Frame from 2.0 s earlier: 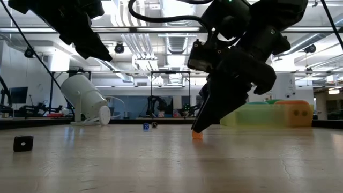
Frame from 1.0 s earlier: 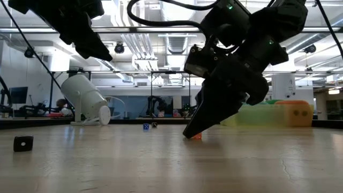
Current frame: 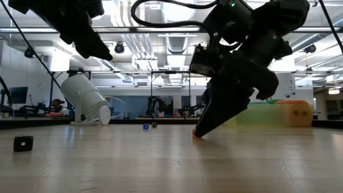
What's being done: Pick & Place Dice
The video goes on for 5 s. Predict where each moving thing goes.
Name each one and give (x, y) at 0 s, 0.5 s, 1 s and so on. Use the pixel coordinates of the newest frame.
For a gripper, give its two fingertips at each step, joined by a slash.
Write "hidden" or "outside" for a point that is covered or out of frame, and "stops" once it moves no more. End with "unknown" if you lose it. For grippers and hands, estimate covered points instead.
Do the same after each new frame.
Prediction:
orange die: (197, 135) (196, 133) (209, 104) (224, 87) (237, 91) (241, 96) (241, 98) (242, 118) (242, 123) stops
robot's left gripper: (112, 59)/(108, 53) (112, 59)/(108, 53) (111, 59)/(108, 53) (112, 58)/(109, 52) (113, 58)/(109, 52) (113, 58)/(109, 52) (113, 58)/(109, 52) (113, 58)/(109, 52) (113, 58)/(109, 51) (113, 74)/(112, 70) (123, 109)/(124, 110)
robot's right gripper: (198, 135)/(196, 135) (197, 138)/(197, 138) (202, 114)/(202, 113) (223, 82)/(224, 82) (237, 95)/(239, 95) (237, 97)/(242, 97) (236, 97)/(243, 97) (240, 106)/(248, 106) (235, 87)/(242, 88) (227, 61)/(230, 65) (225, 35)/(225, 43)

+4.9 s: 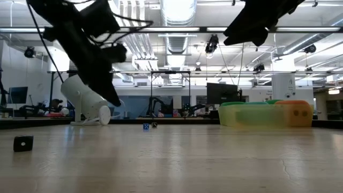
blue die: (146, 127) (146, 127) (146, 127) (148, 127) (152, 128) (154, 128) (155, 129) (156, 129) (156, 129) (151, 129) (151, 129)
robot's left gripper: (119, 105)/(119, 105) (135, 122)/(136, 124) (141, 122)/(144, 124) (140, 122)/(142, 124) (140, 122)/(142, 124) (141, 125)/(143, 126) (146, 128)/(148, 129) (157, 130)/(159, 130) (167, 131)/(169, 131) (157, 126)/(157, 126) (149, 129)/(147, 130)

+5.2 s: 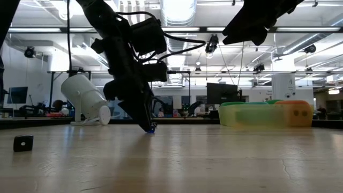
blue die: (151, 129) (151, 129) (152, 129) (152, 129) (153, 129) (153, 129) (152, 129) (153, 129) (176, 101) (202, 81) (218, 102)
robot's left gripper: (149, 129)/(147, 130) (149, 130)/(147, 131) (149, 130)/(149, 130) (150, 129)/(150, 130) (154, 127)/(152, 129) (151, 132)/(149, 134) (153, 132)/(151, 133) (152, 132)/(151, 133) (174, 106)/(174, 106) (201, 79)/(202, 77) (218, 109)/(219, 108)
robot's right gripper: (224, 35)/(224, 43) (224, 35)/(224, 43) (224, 35)/(224, 43) (224, 35)/(224, 43) (224, 35)/(224, 43) (224, 35)/(224, 43) (224, 35)/(224, 43) (224, 35)/(224, 43) (233, 38)/(228, 41) (256, 41)/(245, 43) (258, 36)/(247, 39)

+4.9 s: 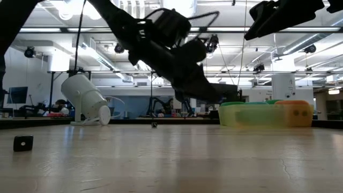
blue die: (218, 100) (218, 110) (218, 115) (218, 113) (224, 117) (234, 125) (250, 138) (269, 147) (276, 150) stops
robot's left gripper: (218, 100)/(219, 99) (219, 116)/(220, 114) (218, 117)/(222, 114) (216, 119)/(221, 115) (222, 110)/(225, 104) (232, 96)/(234, 85) (227, 101)/(229, 91) (198, 87)/(192, 79) (171, 80)/(163, 78) (144, 50)/(132, 44) (137, 37)/(123, 30)
robot's right gripper: (258, 36)/(247, 39) (257, 34)/(247, 37) (257, 33)/(246, 37) (256, 36)/(246, 40) (255, 74)/(244, 70) (246, 100)/(233, 89) (245, 91)/(234, 81) (257, 70)/(243, 65) (296, 41)/(270, 47) outside/(284, 18) outside/(273, 14)

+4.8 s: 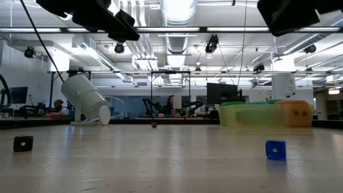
blue die: (276, 150) (276, 150) (276, 150) (276, 150) (276, 150) (276, 150) (276, 150) (276, 150) (276, 150) (275, 149) (259, 110)
robot's left gripper: (138, 39)/(124, 32) (137, 37)/(123, 30) (139, 33)/(125, 27) (140, 32)/(125, 26) stops
robot's right gripper: (316, 12)/(278, 29) outside/(275, 26) (273, 66)/(271, 77) (251, 85)/(257, 95) (256, 85)/(260, 95) (258, 85)/(261, 95) (263, 104)/(264, 112) (270, 148)/(269, 146) (273, 151)/(272, 149) (270, 150)/(269, 149) (243, 89)/(244, 90)

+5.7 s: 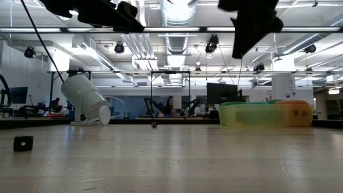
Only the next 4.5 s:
blue die: (237, 55) (257, 84) (254, 98) hidden hidden hidden hidden hidden hidden hidden
robot's left gripper: (142, 30)/(128, 26) (145, 32)/(134, 28) (145, 31)/(134, 27) (145, 31)/(134, 27) (147, 36)/(139, 32) (137, 70)/(140, 66) (131, 93)/(137, 92) (141, 112)/(150, 112) (150, 117)/(158, 115) (152, 124)/(160, 123)
robot's right gripper: (235, 56)/(237, 57) (256, 85)/(258, 85) (252, 100)/(255, 99) (251, 101)/(258, 100) (245, 90)/(254, 90) (241, 71)/(248, 72) (234, 59)/(240, 62) (233, 53)/(238, 57) stops

